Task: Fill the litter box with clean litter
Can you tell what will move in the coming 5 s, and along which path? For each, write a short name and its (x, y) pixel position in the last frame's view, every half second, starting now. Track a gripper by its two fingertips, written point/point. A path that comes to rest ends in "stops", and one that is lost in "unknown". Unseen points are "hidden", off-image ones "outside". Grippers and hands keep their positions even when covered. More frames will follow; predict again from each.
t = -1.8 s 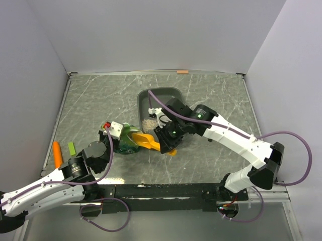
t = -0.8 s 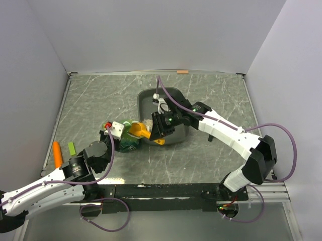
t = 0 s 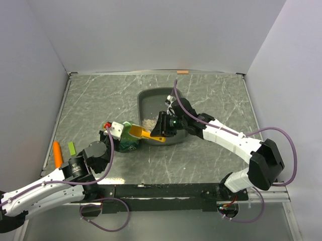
orange plastic scoop: (145, 134) (145, 136) (145, 137) (144, 133) (143, 130) (141, 126) (140, 127) (138, 128) (137, 132) (136, 136) (137, 138)
robot's right gripper: (151, 135)/(156, 135) (152, 137)/(158, 139) (152, 139)/(157, 143) (150, 138)/(154, 142) (149, 136)/(151, 138) (146, 125)/(149, 125) (144, 127)/(148, 127) (136, 128)/(140, 128) (133, 133)/(136, 133) (133, 138)/(136, 139) (135, 138)/(136, 139)

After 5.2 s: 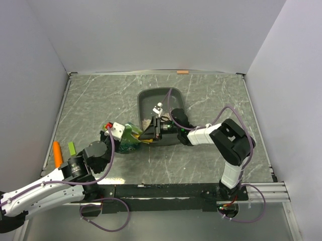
orange plastic scoop: (137, 138) (142, 137) (147, 136) (150, 137) (155, 138) (161, 137) (169, 130) (178, 122) (183, 116) (177, 110) hidden
robot's right gripper: (138, 138)/(139, 139) (147, 139)/(148, 140) (157, 140)/(157, 141) (163, 141)/(163, 142) (168, 142)/(169, 143) (175, 141)/(176, 142) (181, 136)/(182, 137) (187, 128)/(188, 129) (188, 122)/(190, 123) (177, 117)/(180, 116) (173, 118)/(177, 117)

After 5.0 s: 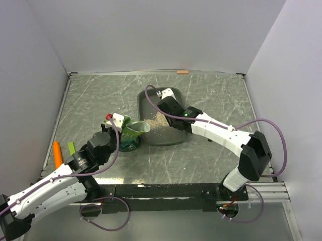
orange plastic scoop: hidden hidden (203, 109) (205, 116) (210, 115) stops
green litter bag: (130, 135) (130, 134) (129, 134) (129, 134) (129, 134) (129, 134) (129, 134) (129, 134) (129, 134) (133, 136) (148, 139)
dark grey litter box: (164, 116) (164, 116) (164, 116) (164, 116) (163, 116) (163, 116) (164, 112) (170, 99) (162, 88) stops
robot's left gripper: (119, 123)/(119, 123) (117, 122)/(117, 122) (115, 122)/(115, 122) (115, 122)/(115, 122) (115, 122)/(115, 122) (115, 122)/(115, 122) (115, 122)/(115, 122) (115, 122)/(115, 122) (116, 122)/(116, 122) (123, 122)/(123, 122) (146, 127)/(146, 127)
robot's right gripper: (173, 119)/(177, 117) (203, 110)/(207, 110) (201, 116)/(205, 116) (199, 120)/(208, 121) (186, 119)/(196, 119) (184, 122)/(187, 122) (186, 119)/(187, 119) (188, 112)/(189, 112) (170, 100)/(173, 104) (183, 97)/(192, 104) (189, 112)/(199, 114)

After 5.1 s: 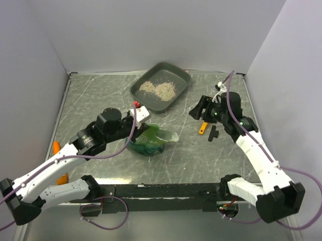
green litter bag: (151, 140) (159, 144) (156, 143) (153, 140) (151, 139) (150, 138) (149, 138) (148, 138) (151, 139) (153, 141) (153, 142)
robot's left gripper: (149, 127)/(149, 127) (155, 128)/(155, 128) (145, 128)/(145, 128) (142, 123)/(142, 123) (139, 120)/(139, 120) (138, 120)/(138, 120) (137, 120)/(137, 120) (131, 114)/(139, 121) (120, 126)/(134, 139) (127, 118)/(139, 130) (138, 125)/(142, 136)
robot's right gripper: (190, 113)/(200, 115) (183, 130)/(191, 127) (172, 141)/(176, 131) (169, 146)/(171, 132) (165, 141)/(169, 129) (163, 139)/(167, 127) (161, 139)/(163, 129) (161, 133)/(161, 133) (169, 135)/(169, 135) (170, 139)/(170, 139) (170, 139)/(170, 139)

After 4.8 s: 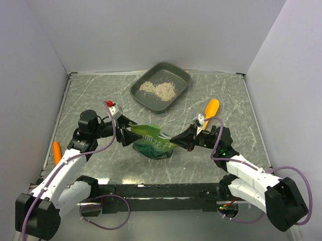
green litter bag: (153, 142) (153, 143) (152, 139) (152, 145) (152, 152) (152, 152) (152, 152) (151, 152) stops
robot's left gripper: (137, 125)/(142, 137) (141, 129)/(141, 131) (140, 130)/(140, 130) (135, 144)/(135, 144) (134, 160)/(134, 160) (133, 164)/(133, 164) (133, 160)/(133, 160) (132, 159)/(132, 159) (131, 159)/(131, 159) (131, 157)/(131, 157) (130, 157)/(130, 157)
robot's right gripper: (170, 140)/(170, 140) (169, 141)/(169, 141) (170, 140)/(170, 140) (170, 146)/(170, 146) (172, 155)/(172, 155) (172, 139)/(178, 139) (164, 153)/(169, 144) (160, 171)/(161, 157) (156, 168)/(156, 154) (155, 168)/(155, 154) (155, 157)/(155, 157)

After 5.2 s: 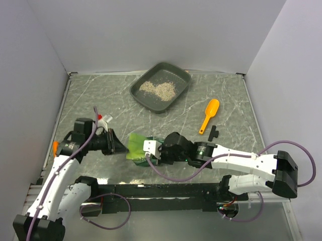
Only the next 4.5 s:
green litter bag: (150, 150) (156, 152) (159, 153) (160, 153) (160, 153) (156, 153) (154, 153) (153, 154) (151, 154) (151, 150)
robot's left gripper: (127, 151)/(128, 151) (126, 134)/(129, 138) (145, 144)/(149, 152) (150, 145)/(154, 153) (154, 151)/(154, 151) (149, 149)/(149, 149) (148, 149)/(148, 149) (148, 149)/(148, 149) (145, 150)/(145, 150) (146, 140)/(146, 140)
robot's right gripper: (156, 156)/(156, 156) (165, 154)/(165, 154) (163, 154)/(163, 154) (163, 153)/(163, 153) (164, 154)/(164, 154) (164, 154)/(165, 147) (168, 150)/(169, 141) (169, 151)/(170, 141) (168, 150)/(168, 150) (169, 139)/(169, 139)

